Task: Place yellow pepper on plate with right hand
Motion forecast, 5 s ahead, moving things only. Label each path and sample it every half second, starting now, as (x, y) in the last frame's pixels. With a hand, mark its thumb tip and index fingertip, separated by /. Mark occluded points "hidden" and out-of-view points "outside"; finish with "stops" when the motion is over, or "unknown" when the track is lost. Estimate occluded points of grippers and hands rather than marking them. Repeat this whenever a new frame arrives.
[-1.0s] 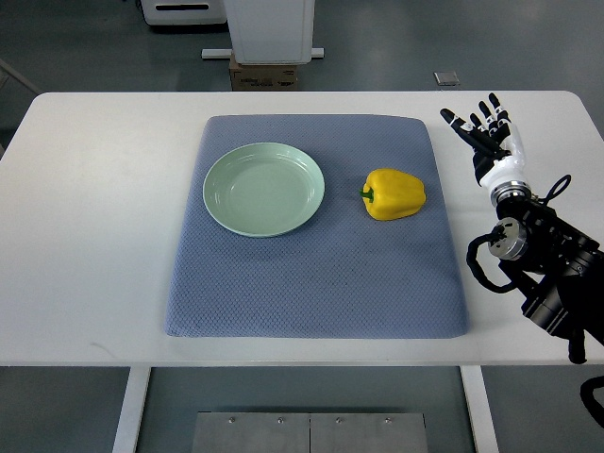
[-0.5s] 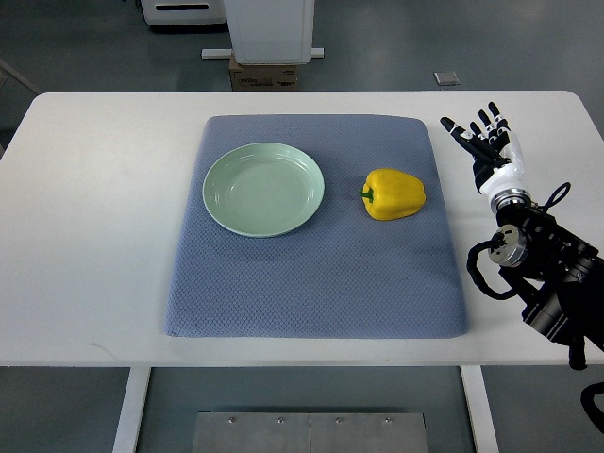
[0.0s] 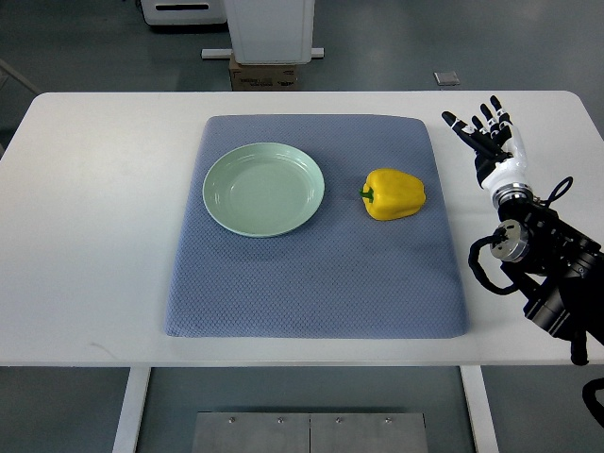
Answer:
yellow bell pepper: (394, 194) (394, 194) (394, 194) (394, 194) (394, 194) (394, 194) (394, 194) (394, 194) (394, 194) (391, 191) (368, 166)
five-fingered robot hand: (444, 113)/(493, 97) (450, 113)/(500, 97) (439, 112)/(487, 81) (416, 111)/(459, 54) (404, 139)/(427, 63) (408, 182)/(400, 100) (404, 201)/(387, 124) (396, 212)/(377, 142) (389, 223)/(367, 161) (382, 216)/(364, 165) (357, 190)/(340, 139)

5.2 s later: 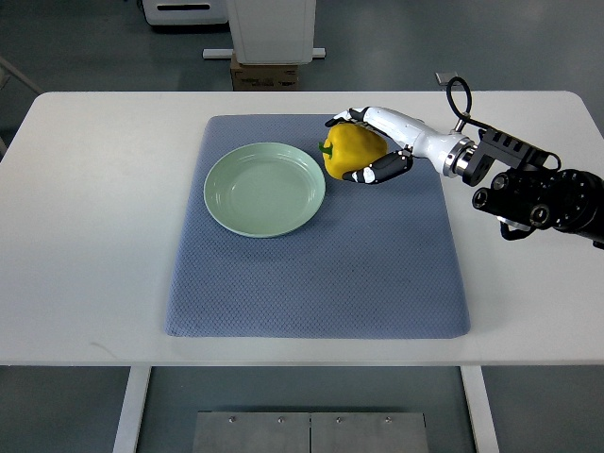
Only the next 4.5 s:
yellow bell pepper: (354, 151) (318, 143) (296, 141) (292, 147) (292, 157) (293, 171) (283, 176) (274, 182) stops
five-fingered robot hand: (343, 176)/(326, 124) (307, 170)/(288, 116) (286, 167)/(267, 113) (281, 174)/(262, 119) (283, 182)/(263, 127) (291, 182)/(278, 124) (301, 154)/(311, 89) (310, 126)/(343, 55) (380, 106)/(425, 67) (445, 103)/(493, 95)

